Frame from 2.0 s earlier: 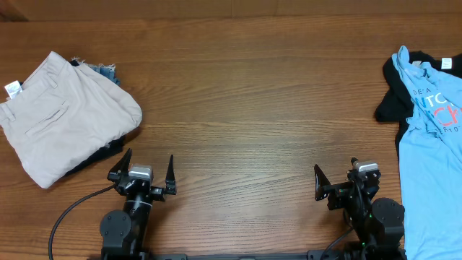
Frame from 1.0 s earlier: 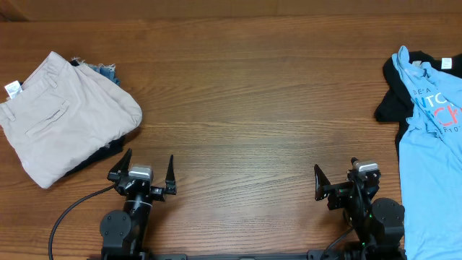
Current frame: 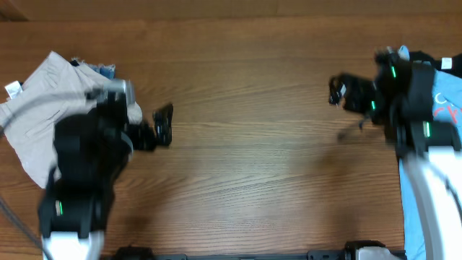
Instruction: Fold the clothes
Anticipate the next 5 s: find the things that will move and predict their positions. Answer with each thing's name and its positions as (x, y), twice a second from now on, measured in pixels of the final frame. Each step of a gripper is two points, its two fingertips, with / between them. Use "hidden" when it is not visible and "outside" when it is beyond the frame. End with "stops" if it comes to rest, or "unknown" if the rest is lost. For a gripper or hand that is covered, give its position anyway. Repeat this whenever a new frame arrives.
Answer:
light blue printed t-shirt: (437, 159) (437, 159) (437, 159) (437, 158) (411, 130) (341, 129) (328, 128) (327, 125) (317, 124) (293, 117) (269, 124)
black t-shirt: (426, 137) (426, 137) (426, 137) (426, 137) (426, 137) (420, 137) (419, 137) (419, 137) (418, 137) (415, 137) (412, 138)
robot's left gripper: (128, 104)/(169, 107) (147, 83)/(185, 84) (153, 84)/(188, 81) (156, 84)/(186, 82) (153, 81)/(180, 81) (135, 62)/(167, 64) (162, 71)/(189, 77) (225, 85)/(247, 93) (246, 98)/(250, 100) (204, 83)/(215, 87) (176, 78)/(176, 78)
robot's right gripper: (330, 82)/(366, 90) (417, 56)/(440, 80) (426, 58)/(438, 82) (423, 70)/(423, 70) (378, 12)/(378, 12) (272, 31)/(273, 31) (287, 23)/(287, 23) (270, 17)/(270, 17) (268, 16)/(268, 16) (285, 16)/(285, 16) (300, 50)/(313, 53)

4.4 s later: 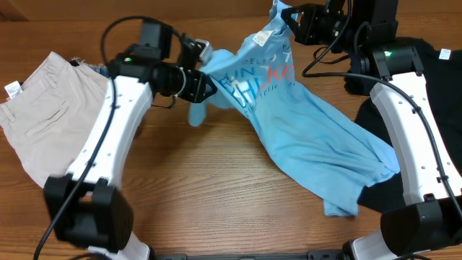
light blue printed t-shirt: (297, 116) (274, 122) (251, 129) (237, 133) (237, 131) (236, 122) (234, 108) (232, 94) (235, 90) (238, 87) (240, 84)
robot's left gripper: (207, 87)/(216, 89) (195, 86)/(195, 86) (153, 73)/(153, 73) (152, 73)/(154, 73) (153, 73)/(153, 73) (152, 69)/(153, 69) (152, 69)/(153, 69) (152, 70)/(153, 69) (152, 69)/(153, 69) (152, 69)/(153, 69) (143, 55)/(143, 55)
robot's right gripper: (285, 17)/(285, 17) (296, 31)/(303, 32) (299, 124)/(307, 126) (290, 137)/(303, 140) (299, 129)/(299, 129) (311, 60)/(311, 60) (317, 68)/(341, 75) (291, 117)/(306, 121) (294, 121)/(301, 123) (316, 104)/(316, 104) (358, 76)/(358, 76)

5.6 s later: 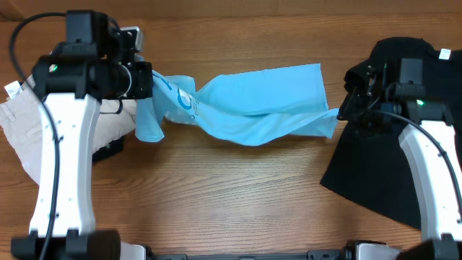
robot's left gripper: (150, 84)/(150, 84) (156, 85)/(172, 83) (171, 102)/(179, 103) (170, 102)/(170, 102) (159, 85)/(171, 87) (165, 97)/(173, 98) (165, 94)/(168, 95) (163, 80)/(163, 80) (168, 86)/(168, 86) (162, 86)/(174, 89) (166, 91)/(166, 91)
robot's right gripper: (340, 109)/(341, 109) (322, 88)/(334, 94) (321, 103)/(334, 111) (321, 104)/(335, 112) (323, 111)/(338, 119) (323, 111)/(338, 119) (324, 111)/(338, 119) (323, 111)/(338, 120) (314, 116)/(326, 123) stops

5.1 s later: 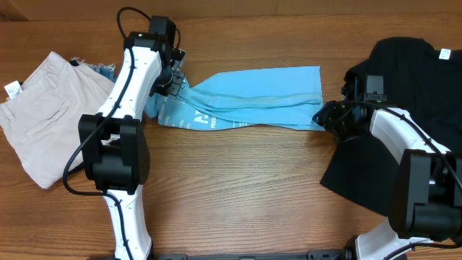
light blue printed t-shirt: (237, 100) (234, 99) (233, 99) (233, 99) (232, 98) (232, 98) (232, 98) (232, 98) (232, 98) (231, 96) (226, 106)
robot's left gripper: (166, 92)/(166, 92) (160, 78)/(160, 79) (160, 65)/(160, 65) (160, 65)/(160, 65) (161, 65)/(161, 65) (161, 65)/(161, 65) (161, 65)/(161, 65) (161, 65)/(162, 65) (161, 65)/(162, 65) (156, 53)/(156, 53) (114, 54)/(115, 54)
robot's right gripper: (313, 119)/(325, 126) (313, 119)/(325, 126) (303, 111)/(316, 117) (303, 120)/(314, 126) (317, 102)/(321, 105) (307, 120)/(315, 126) (311, 119)/(320, 125) (304, 120)/(311, 125) (311, 126)/(315, 128) (338, 93)/(338, 93) (441, 49)/(442, 49)

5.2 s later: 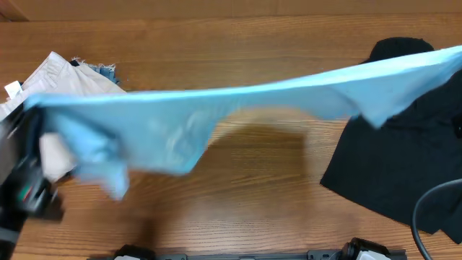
light blue printed t-shirt: (224, 112) (245, 88) (265, 50) (267, 69) (264, 90) (264, 90) (264, 90) (264, 90) (264, 90) (262, 93) (259, 97)
black t-shirt: (409, 139) (409, 139) (409, 139) (409, 139) (409, 139) (409, 139) (412, 139) (417, 139) stops
robot's left gripper: (40, 100)/(41, 100) outside outside (151, 45)/(169, 56) (87, 25)/(137, 33) (93, 56)/(119, 55) (125, 65)/(154, 69) (167, 108)/(190, 114) (185, 139)/(190, 140) (163, 148)/(163, 148) (155, 149)/(155, 149)
robot's right gripper: outside outside outside (402, 85)/(415, 90) (393, 70)/(424, 85) (365, 130)/(365, 130) (431, 160)/(431, 160) (392, 89)/(400, 101) (359, 96)/(372, 106) (349, 123)/(363, 134) (319, 159)/(319, 159)

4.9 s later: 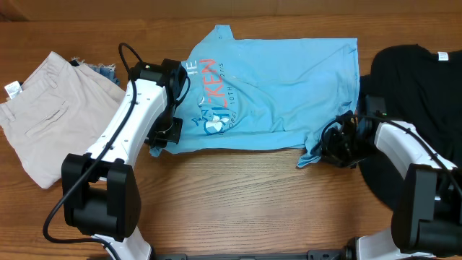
light blue printed t-shirt: (260, 95) (257, 103) (260, 109) (264, 113) (270, 115) (271, 116) (268, 116) stops
robot's left gripper: (156, 148)/(156, 148) (137, 155)/(137, 155) (132, 152)/(145, 152) (189, 86)/(193, 87) (196, 102)/(203, 103) (193, 58)/(209, 60) (193, 72)/(193, 72) (147, 71)/(160, 67) (178, 99)/(181, 99) (162, 128)/(182, 127) (179, 160)/(180, 160)
robot's right gripper: (313, 153)/(320, 158) (365, 166)/(365, 166) (364, 148)/(377, 158) (338, 103)/(338, 103) (374, 110)/(380, 116) (353, 87)/(361, 94) (327, 89)/(337, 95) (313, 102)/(327, 108) (310, 101)/(327, 108) (307, 105)/(324, 111) (307, 103)/(325, 111)

